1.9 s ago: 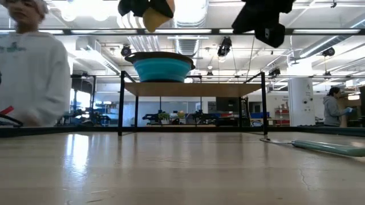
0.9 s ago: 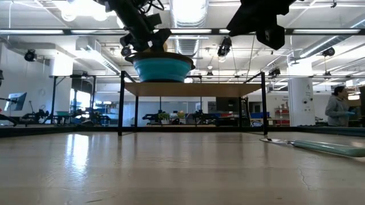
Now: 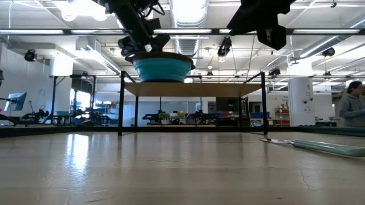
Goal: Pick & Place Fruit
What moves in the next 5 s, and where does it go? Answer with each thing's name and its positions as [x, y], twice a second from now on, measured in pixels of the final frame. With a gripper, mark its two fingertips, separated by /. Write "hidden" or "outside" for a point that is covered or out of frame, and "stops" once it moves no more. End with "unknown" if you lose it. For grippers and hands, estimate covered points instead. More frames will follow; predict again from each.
robot's left gripper: [150, 61]/[162, 62] [151, 49]/[163, 50] [148, 35]/[158, 31] [138, 27]/[147, 18] [127, 31]/[130, 17] [115, 31]/[110, 11] [115, 31]/[109, 12] [115, 31]/[108, 12] [114, 30]/[107, 11] [114, 30]/[107, 11] [113, 29]/[103, 9]
robot's right gripper: [228, 29]/[230, 33] [227, 20]/[228, 24] [231, 10]/[232, 13] [247, 19]/[249, 24] [273, 50]/[276, 52] [288, 76]/[301, 80] [289, 106]/[315, 109] [304, 137]/[328, 135] [319, 152]/[338, 149] [327, 160]/[339, 159] [336, 164]/[343, 162]

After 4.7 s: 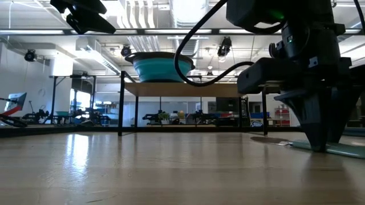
green-handled knife: [314, 146] [313, 146] [311, 147] [299, 148] [288, 150] [273, 151] [260, 151] [251, 151] [243, 151] [232, 149] [219, 147]
robot's left gripper: [114, 30]/[106, 11] [112, 31]/[101, 12] [96, 59]/[78, 42] [89, 87]/[68, 70] [105, 93]/[80, 83] [127, 119]/[103, 117] [170, 121]/[154, 124] [197, 138]/[186, 142] [196, 158]/[185, 162] [184, 166]/[175, 168] [169, 174]/[166, 175]
robot's right gripper: [334, 163]/[341, 162] [336, 163]/[342, 162] [331, 164]/[338, 164] [315, 166]/[322, 165] [298, 165]/[303, 166] [280, 162]/[284, 163] [273, 160]/[275, 162] [271, 160]/[272, 161] [266, 160]/[267, 161] [248, 157]/[250, 158] [243, 156]/[245, 157]

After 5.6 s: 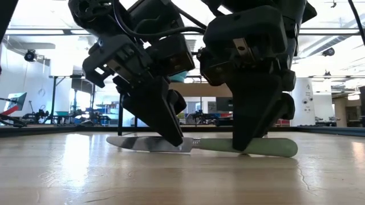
green-handled knife: [203, 145] [195, 139] [185, 132] [175, 122] [157, 83] [152, 58] [158, 49] [159, 50] [162, 52] [174, 57] [196, 54]
robot's left gripper: [162, 176]/[161, 176] [151, 179]/[151, 179] [158, 145]/[158, 145] [150, 121]/[150, 121] [133, 86]/[133, 86] [138, 56]/[138, 55] [145, 50]/[145, 50] [147, 50]/[147, 50] [148, 51]/[147, 51] [153, 55]/[148, 53] [146, 42]/[142, 38]
robot's right gripper: [236, 153]/[240, 155] [225, 126]/[235, 136] [229, 80]/[237, 97] [226, 42]/[230, 58] [209, 25]/[212, 36] [185, 17]/[187, 34] [181, 32]/[185, 49] [192, 49]/[195, 58] [194, 52]/[194, 54] [203, 61]/[204, 62] [231, 57]/[232, 58]

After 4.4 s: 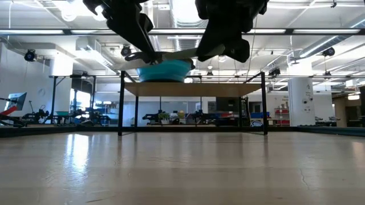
green-handled knife: [168, 58] [190, 54] [212, 51] [228, 49] [229, 44] [227, 49] [225, 57] [224, 65] [213, 74] [214, 80] [215, 81]
robot's left gripper: [152, 55]/[149, 53] [149, 47]/[144, 44] [140, 24]/[138, 20] [134, 17]/[133, 11] [132, 17]/[133, 13] [124, 10]/[125, 7] [122, 9]/[123, 6] [121, 12]/[122, 9] stops
robot's right gripper: [198, 57]/[199, 58] [224, 62]/[224, 63] [246, 44]/[245, 46] [261, 51]/[261, 53] [257, 49]/[257, 50] [239, 44]/[240, 45] [238, 48]/[239, 50] [225, 65]/[226, 66] [212, 73]/[213, 74] [214, 78]/[215, 79] [214, 81]/[215, 82]

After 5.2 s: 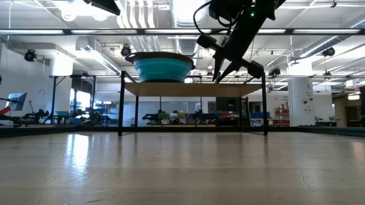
robot's left gripper: [120, 14]/[120, 12] [120, 14]/[120, 12] [120, 14]/[120, 12] [120, 14]/[120, 12] [120, 13]/[120, 10] [121, 20]/[120, 19] [115, 25]/[115, 24] [100, 33]/[100, 33] [90, 34]/[90, 34] [94, 46]/[94, 46] [95, 47]/[94, 46]
robot's right gripper: [215, 83]/[216, 84] [214, 82]/[218, 84] [215, 80]/[218, 81] [219, 78]/[224, 80] [219, 61]/[226, 65] [214, 40]/[218, 43] [214, 43]/[215, 44] [214, 43]/[214, 43] [214, 43]/[214, 43] [215, 33]/[215, 33] outside

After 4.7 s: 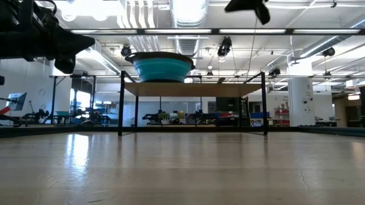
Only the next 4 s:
robot's right gripper: [223, 13]/[223, 13] [265, 7]/[265, 7] [274, 25]/[274, 25] [286, 28]/[286, 28] [290, 39]/[290, 39] [289, 50]/[289, 50] stops

